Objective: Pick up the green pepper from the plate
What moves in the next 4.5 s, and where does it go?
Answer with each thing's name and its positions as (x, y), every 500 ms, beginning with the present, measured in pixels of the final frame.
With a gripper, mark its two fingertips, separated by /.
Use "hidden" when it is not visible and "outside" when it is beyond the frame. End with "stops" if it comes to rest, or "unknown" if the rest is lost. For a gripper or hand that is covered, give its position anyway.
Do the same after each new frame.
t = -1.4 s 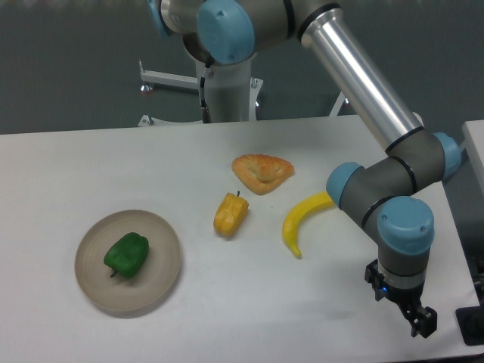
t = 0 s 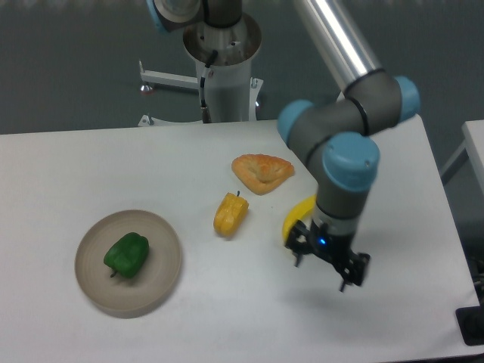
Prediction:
green pepper: (126, 255) (126, 255) (126, 255) (126, 255) (126, 255) (126, 255) (126, 255) (142, 259) (157, 262) (169, 265)
gripper: (341, 286)/(300, 264) (263, 253)/(220, 239) (197, 245)/(155, 232) (167, 245)/(128, 229) (155, 248)/(119, 231) (151, 251)/(115, 233) (148, 258)/(112, 240) (139, 256)/(124, 249) (137, 256)/(124, 250) (201, 264)/(187, 258)

